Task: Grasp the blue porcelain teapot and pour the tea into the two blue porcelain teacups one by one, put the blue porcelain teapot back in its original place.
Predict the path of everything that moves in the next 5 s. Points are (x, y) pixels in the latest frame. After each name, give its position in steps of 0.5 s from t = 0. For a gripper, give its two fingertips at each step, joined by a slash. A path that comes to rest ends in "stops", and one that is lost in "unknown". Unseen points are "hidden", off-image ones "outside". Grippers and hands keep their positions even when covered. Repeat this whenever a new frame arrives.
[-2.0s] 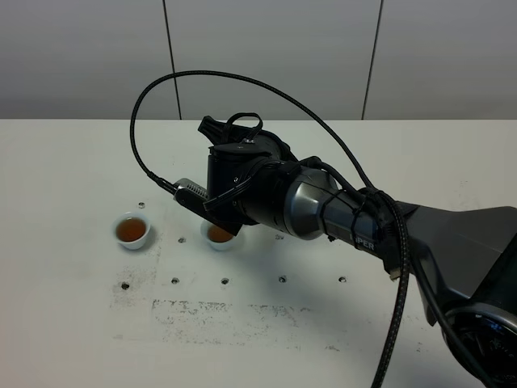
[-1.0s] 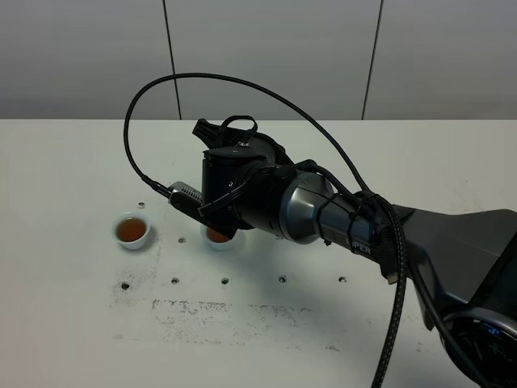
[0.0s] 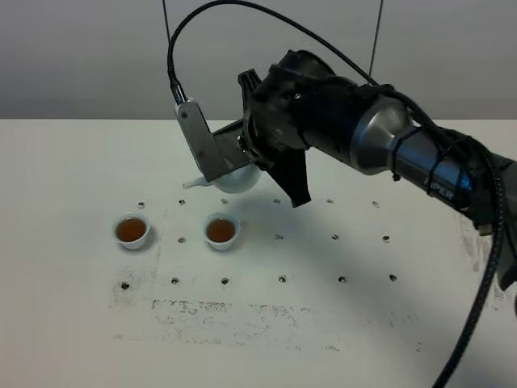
pale blue porcelain teapot: (233, 167) (225, 153) (241, 170) (260, 191) (279, 212) (280, 216) (278, 219) (279, 217) (282, 214) stops
black robot gripper: (261, 166)/(265, 157) (258, 166)/(262, 158) (268, 188)/(274, 181) (280, 213)/(287, 207) (292, 237)/(301, 233) (292, 241)/(301, 237) (290, 244)/(299, 240) (293, 242)/(302, 237) (297, 239)/(305, 234) stops

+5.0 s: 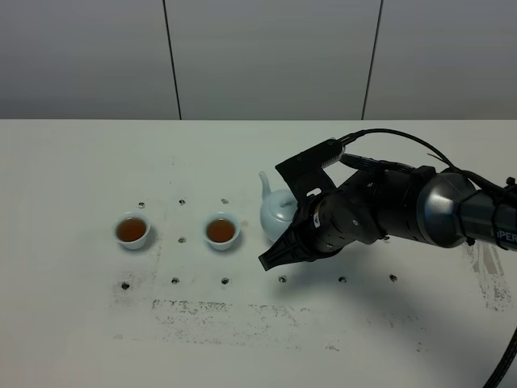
black robot gripper: (298, 240)/(306, 235) (300, 245)/(309, 241) (299, 237)/(308, 233) (298, 243)/(307, 239) (296, 244)/(308, 238) (289, 245)/(317, 235) outside outside outside outside outside

